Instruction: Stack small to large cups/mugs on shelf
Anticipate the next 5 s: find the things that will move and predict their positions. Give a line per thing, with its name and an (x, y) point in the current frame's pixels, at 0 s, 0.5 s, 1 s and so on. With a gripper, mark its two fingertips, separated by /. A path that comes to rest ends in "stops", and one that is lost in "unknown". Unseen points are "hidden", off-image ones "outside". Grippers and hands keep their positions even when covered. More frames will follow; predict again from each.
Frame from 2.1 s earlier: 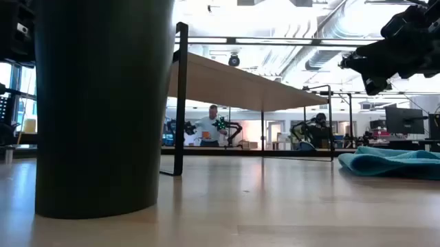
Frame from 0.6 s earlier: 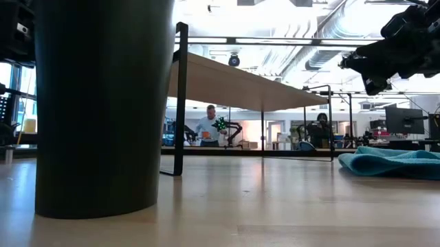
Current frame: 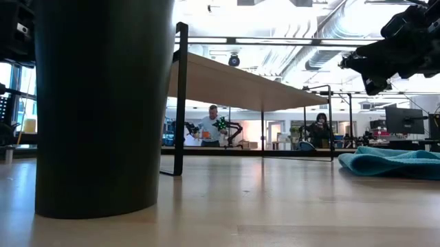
robot's left gripper: (112, 48)/(103, 41) (112, 49)/(103, 40) (111, 45)/(102, 33) (110, 10)/outside (107, 8)/outside (113, 19)/outside (114, 28)/(107, 9) (107, 35)/(100, 15) stops
robot's right gripper: (354, 54)/(345, 65) (354, 54)/(345, 65) (353, 47)/(345, 61) (346, 41)/(342, 58) (346, 44)/(342, 61) (352, 14)/(344, 31) outside outside outside outside outside

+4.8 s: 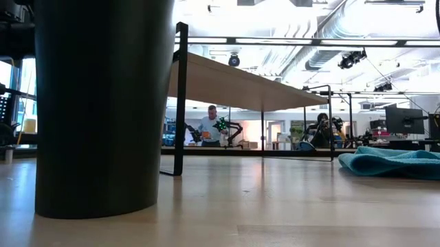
red translucent cup: hidden hidden hidden (393, 10) (321, 5) (263, 12) (246, 22) (258, 34) (267, 45) (274, 55) (274, 56)
robot's left gripper: (108, 37)/(101, 17) (107, 43)/(101, 23) (105, 51)/(100, 31) stops
robot's right gripper: outside outside outside outside outside outside (250, 15)/(250, 15) (260, 24)/(260, 24) (269, 35)/(269, 35) (274, 46)/(274, 46) (273, 49)/(273, 49)

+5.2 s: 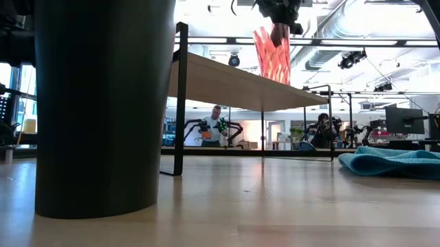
red translucent cup: (274, 56) (270, 54) (274, 54) (272, 53) (269, 51) (267, 48) (268, 51) (272, 58) (276, 60) (279, 60) (275, 58)
robot's right gripper: (273, 48)/(273, 48) (271, 45)/(271, 45) (273, 45)/(273, 45) (270, 43)/(270, 43) (269, 43)/(269, 43) (266, 41)/(266, 41) (268, 43)/(268, 43) (274, 52)/(274, 52) stops

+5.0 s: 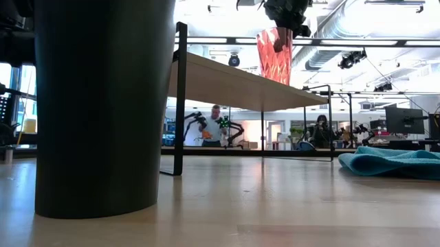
red translucent cup: (275, 58) (275, 58) (276, 59) (274, 59) (272, 57) (259, 48) (228, 26) (205, 18) (200, 21) (203, 25) (205, 26)
robot's right gripper: (277, 51)/(277, 51) (277, 51)/(277, 51) (278, 51)/(278, 51) (275, 56)/(276, 57) (276, 57)/(276, 57) (262, 47)/(262, 47) (232, 15)/(232, 15) (220, 16)/(220, 16) (215, 13)/(215, 13) (214, 24)/(214, 24) (215, 25)/(215, 25)

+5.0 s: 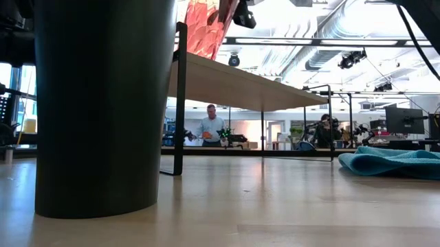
red translucent cup: (205, 26) (203, 25) (205, 26) (208, 27) (206, 26) (204, 25) (202, 24) (199, 23) (199, 23) (200, 23) (194, 23)
robot's right gripper: (215, 25)/(215, 25) (211, 21)/(211, 21) (211, 20)/(211, 21) (210, 16)/(212, 23) (206, 13)/(209, 21) (195, 22)/(198, 29) (191, 17)/(194, 25) (189, 15)/(192, 23) stops

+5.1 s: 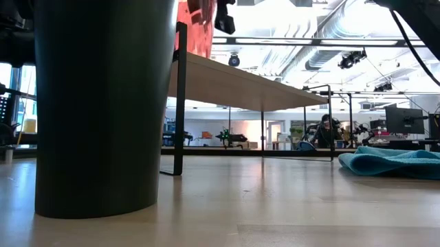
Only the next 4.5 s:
robot's left gripper: (109, 54)/(104, 36) (109, 54)/(104, 36) (110, 54)/(105, 36) (107, 53)/(102, 34) (75, 30)/(67, 5) outside outside outside outside outside
robot's right gripper: (188, 14)/(191, 23) (191, 5)/(194, 15) outside outside outside outside/(380, 14) outside outside outside outside

